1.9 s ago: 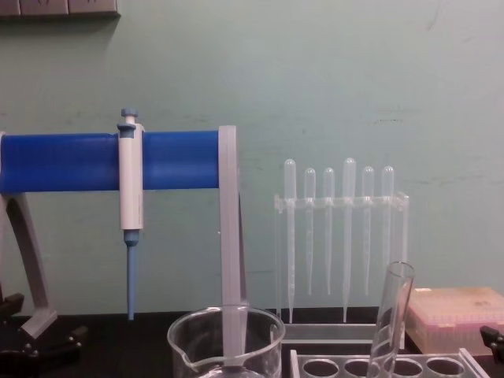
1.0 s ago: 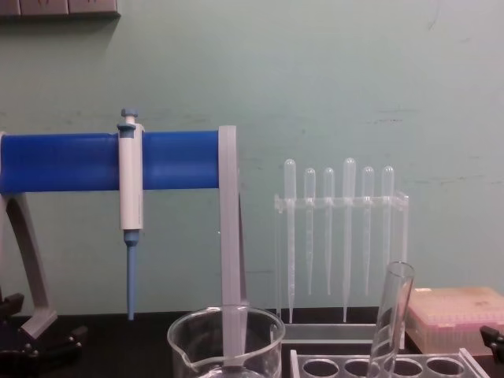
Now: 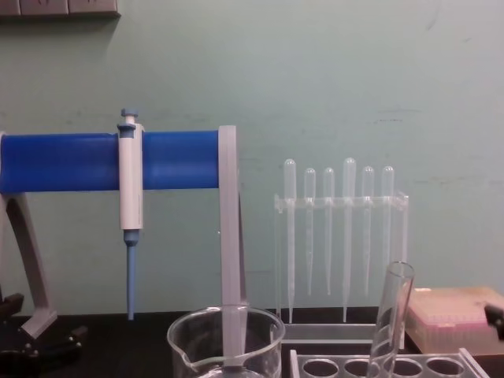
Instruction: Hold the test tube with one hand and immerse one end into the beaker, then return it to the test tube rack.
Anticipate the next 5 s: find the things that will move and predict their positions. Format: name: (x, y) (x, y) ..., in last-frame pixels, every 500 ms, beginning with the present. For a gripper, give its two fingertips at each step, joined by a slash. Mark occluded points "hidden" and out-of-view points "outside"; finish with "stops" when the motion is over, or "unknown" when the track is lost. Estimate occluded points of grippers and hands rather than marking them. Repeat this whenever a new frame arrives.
glass test tube: (382, 359) (382, 359) (382, 359) (382, 359) (382, 359) (382, 359) (382, 359) (386, 356) (388, 349) (389, 307) (393, 239)
robot's right gripper: (492, 318)/outside (499, 280)/outside (499, 357)/outside (418, 367)/(438, 302) (368, 347)/(395, 297) (361, 344)/(389, 296) (364, 333)/(382, 303) (374, 323)/(381, 311) (377, 315)/(384, 303) (377, 270)/(384, 259) (380, 194)/(387, 186)

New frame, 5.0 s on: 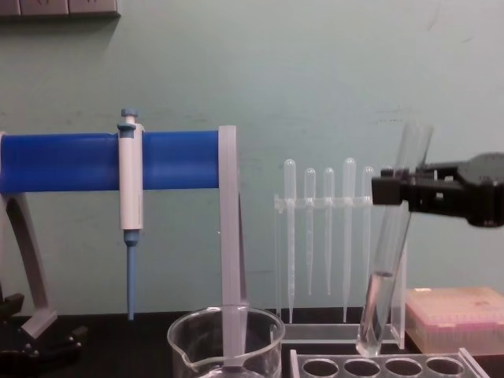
glass test tube: (393, 239) (391, 210) (389, 208) (388, 207) (388, 207) (388, 207) (388, 207) (388, 207) (388, 207) (364, 189) (324, 158)
robot's right gripper: (380, 194)/(387, 186) (377, 165)/(383, 158) (374, 161)/(381, 154) (375, 162)/(381, 154) (375, 162)/(381, 155) (375, 162)/(381, 155) (375, 162)/(381, 155) (375, 162)/(381, 155) (375, 162)/(381, 155) (375, 162)/(381, 155) (311, 111)/(318, 106)

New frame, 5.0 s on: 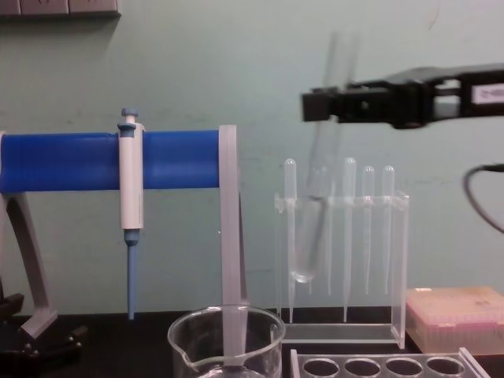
glass test tube: (324, 158) (272, 183) (238, 229) (237, 291) (240, 321) (241, 335) (244, 341) stops
robot's right gripper: (311, 111)/(318, 106) (235, 116)/(244, 110) (220, 182)/(230, 174) (217, 256)/(227, 246) (225, 283)/(234, 272) (222, 303)/(231, 291) (226, 308)/(235, 297) stops

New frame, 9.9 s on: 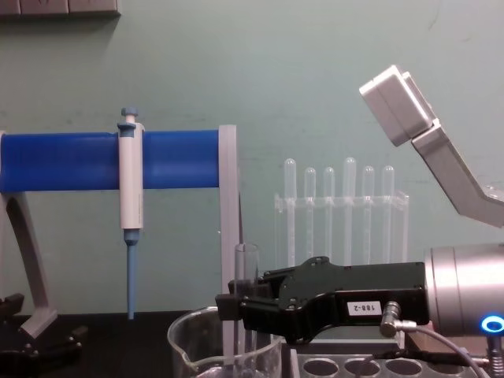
glass test tube: (246, 342) (242, 329) (252, 243) (315, 186) (390, 201) (409, 240) (401, 275) (393, 310) (386, 341) (385, 355) (385, 358)
robot's right gripper: (225, 307)/(235, 295) (223, 295)/(232, 283) (228, 208)/(237, 199) (290, 132)/(298, 125) (396, 145)/(401, 136) (395, 215)/(400, 205) (384, 241)/(390, 231) (379, 268)/(385, 257) (373, 309)/(379, 296) (372, 319)/(378, 306) (367, 289)/(385, 258)

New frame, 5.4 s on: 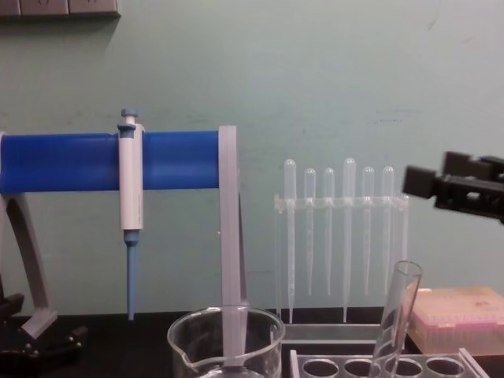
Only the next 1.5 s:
robot's right gripper: (410, 183)/(448, 164) (481, 259)/outside (486, 285)/outside (486, 283)/outside

